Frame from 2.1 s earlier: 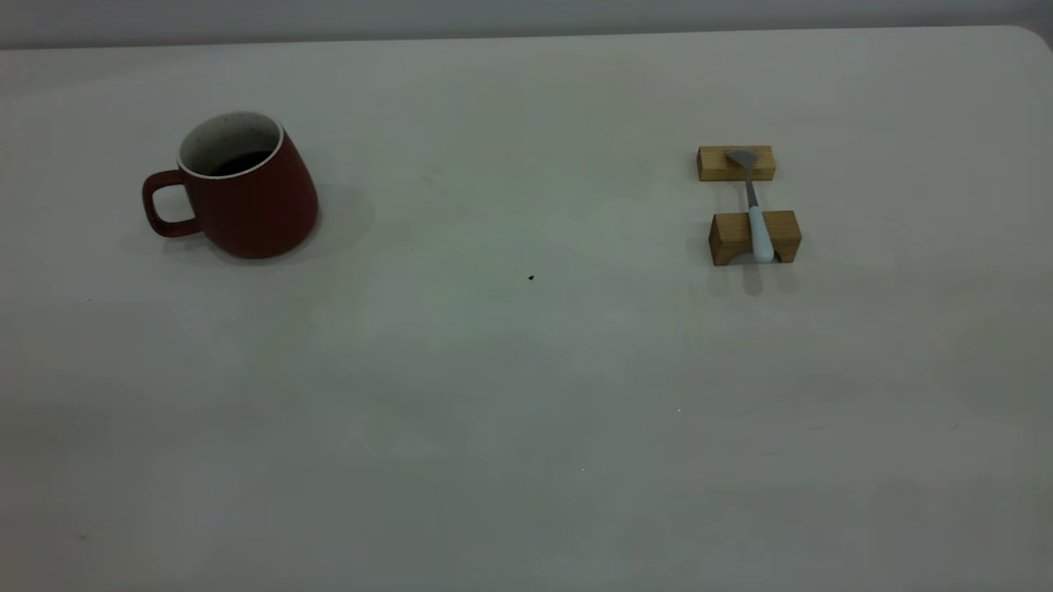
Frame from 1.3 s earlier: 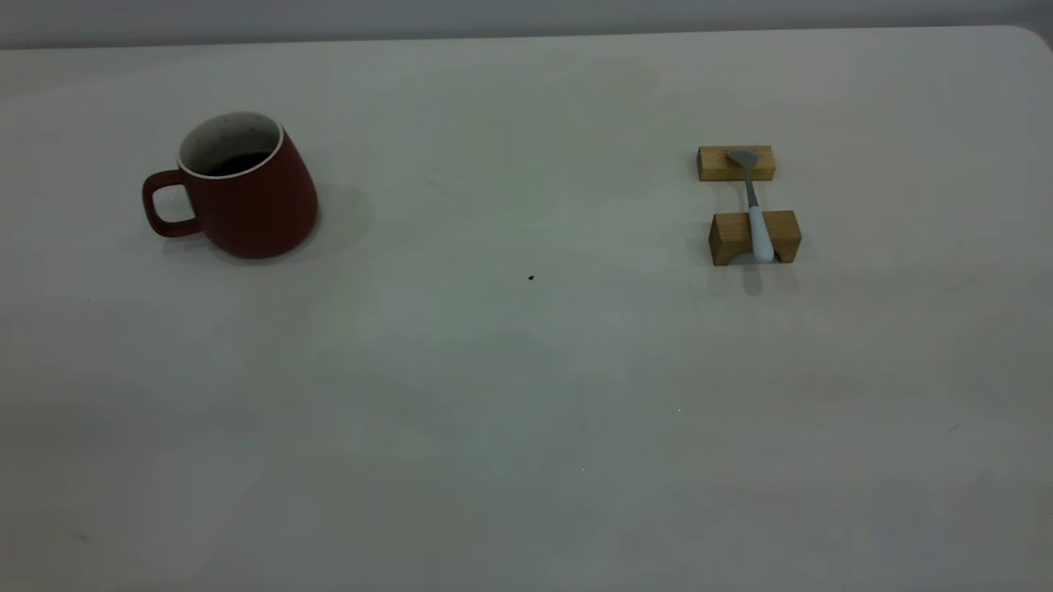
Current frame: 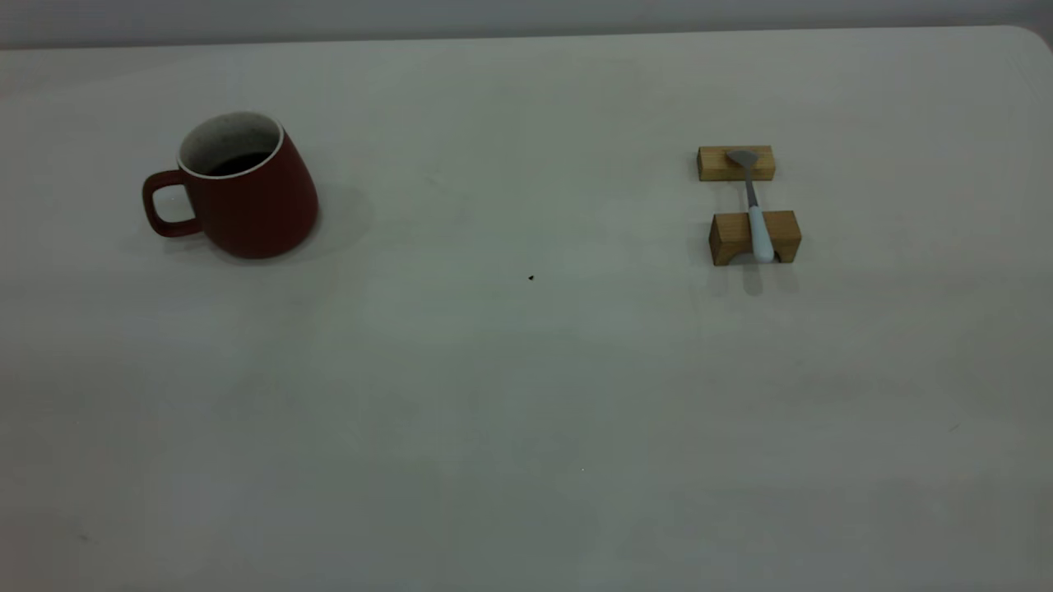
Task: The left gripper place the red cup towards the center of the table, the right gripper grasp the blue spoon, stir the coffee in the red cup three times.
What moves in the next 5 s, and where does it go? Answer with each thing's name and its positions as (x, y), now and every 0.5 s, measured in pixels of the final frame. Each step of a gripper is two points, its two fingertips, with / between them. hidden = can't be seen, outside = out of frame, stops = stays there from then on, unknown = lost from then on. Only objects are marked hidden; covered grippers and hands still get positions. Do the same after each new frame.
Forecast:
red cup: (239, 186) (239, 186) (239, 186) (239, 186) (239, 186) (239, 186) (239, 186) (247, 186) (295, 191) (399, 207) (454, 211)
robot's left gripper: outside outside outside outside/(42, 129) (60, 140)/(95, 182) (104, 148)/(124, 199) (138, 158)/(155, 208) (158, 177)/(165, 196) (215, 178)/(219, 198) (325, 188)/(328, 209) (393, 189)/(395, 211)

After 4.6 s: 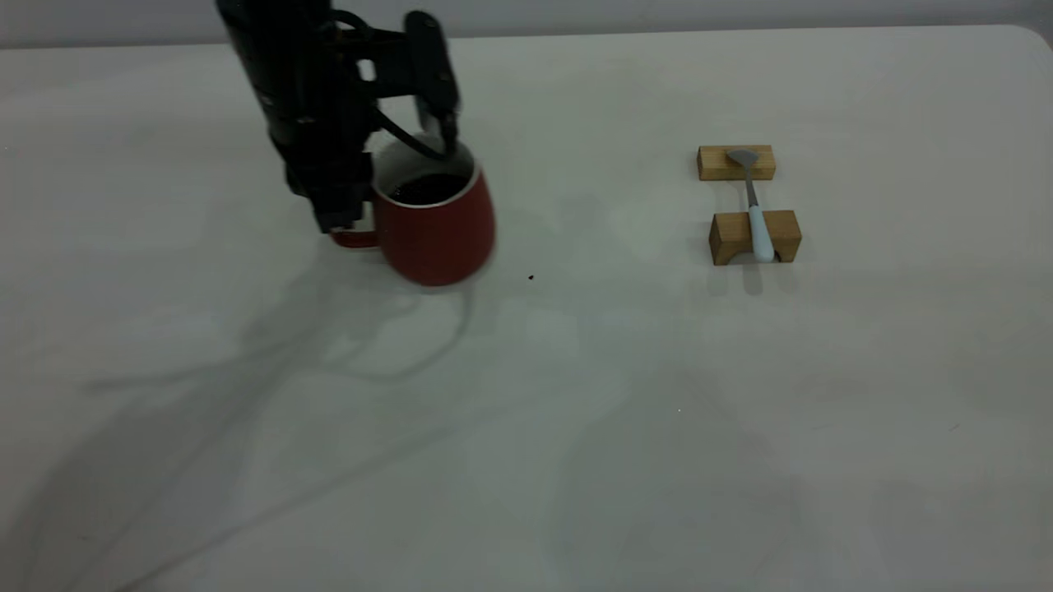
red cup: (421, 211) (462, 211) (480, 211) stops
robot's left gripper: (345, 189)/(348, 210) (402, 188)/(404, 210) (411, 187)/(413, 209) (410, 170)/(415, 226) outside outside outside outside outside outside outside

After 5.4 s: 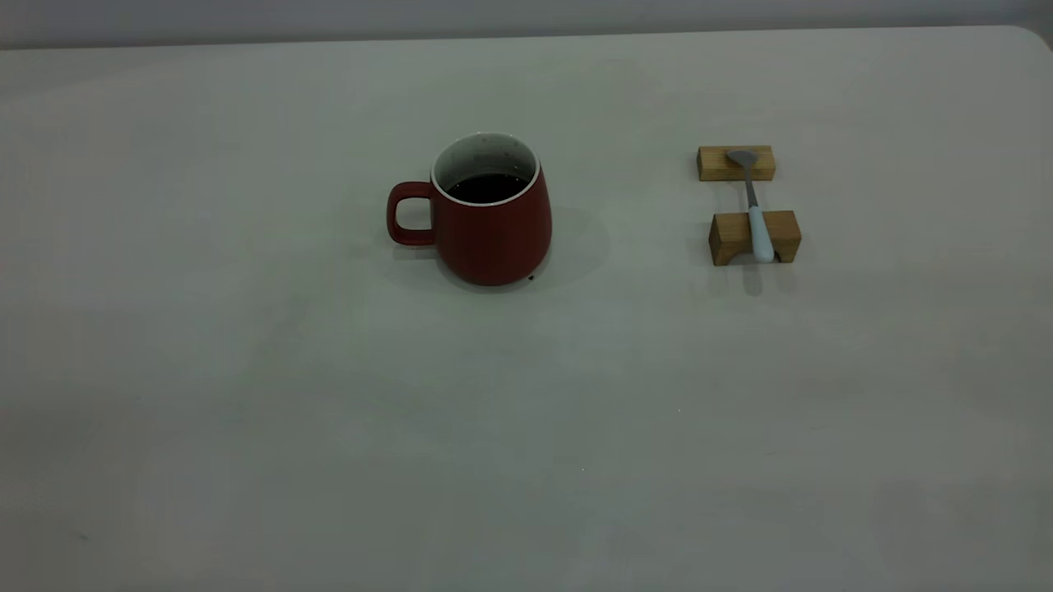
blue-handled spoon: (754, 207) (754, 207) (754, 207) (754, 207) (754, 207) (754, 207) (754, 207) (763, 206) (741, 134) (656, 47) (554, 79)
robot's right gripper: outside outside outside (809, 199)/(888, 190) (715, 238)/(784, 225) (716, 246)/(794, 228) (741, 251)/(808, 237) (748, 268)/(800, 259) (767, 194)/(783, 191) outside/(560, 8) outside

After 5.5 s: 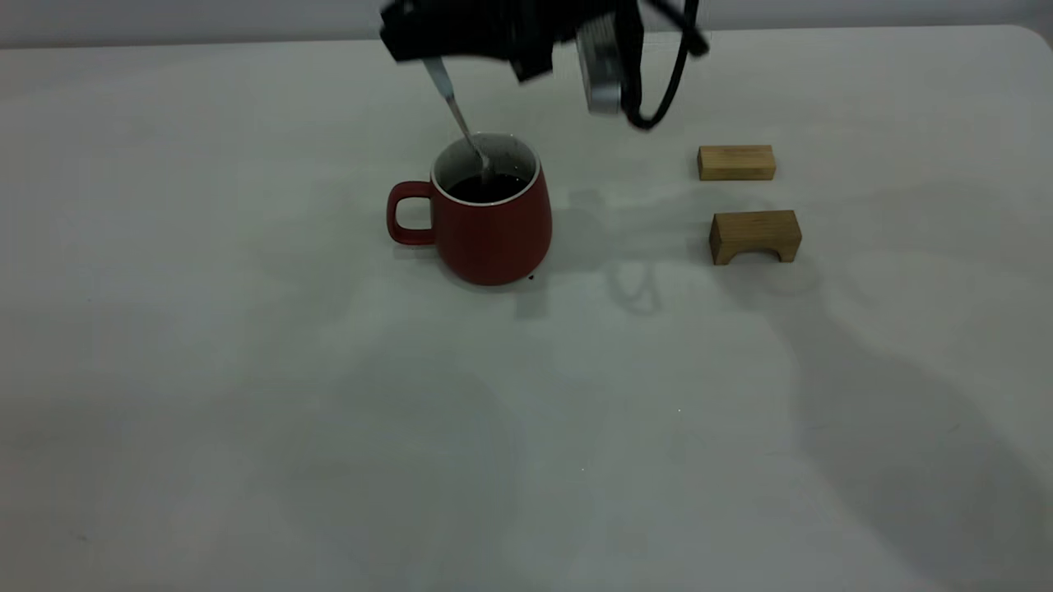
blue-handled spoon: (456, 110) (453, 142) (475, 142) (494, 145) (451, 141) (466, 153) (491, 174) (487, 179) (457, 191) stops
robot's right gripper: (397, 33)/(396, 45) (404, 71)/(402, 84) (439, 80)/(438, 92) (455, 72)/(454, 84) (420, 71)/(420, 85) (416, 74)/(415, 86) (445, 121)/(448, 135) (440, 109)/(445, 136) outside/(521, 12) outside outside

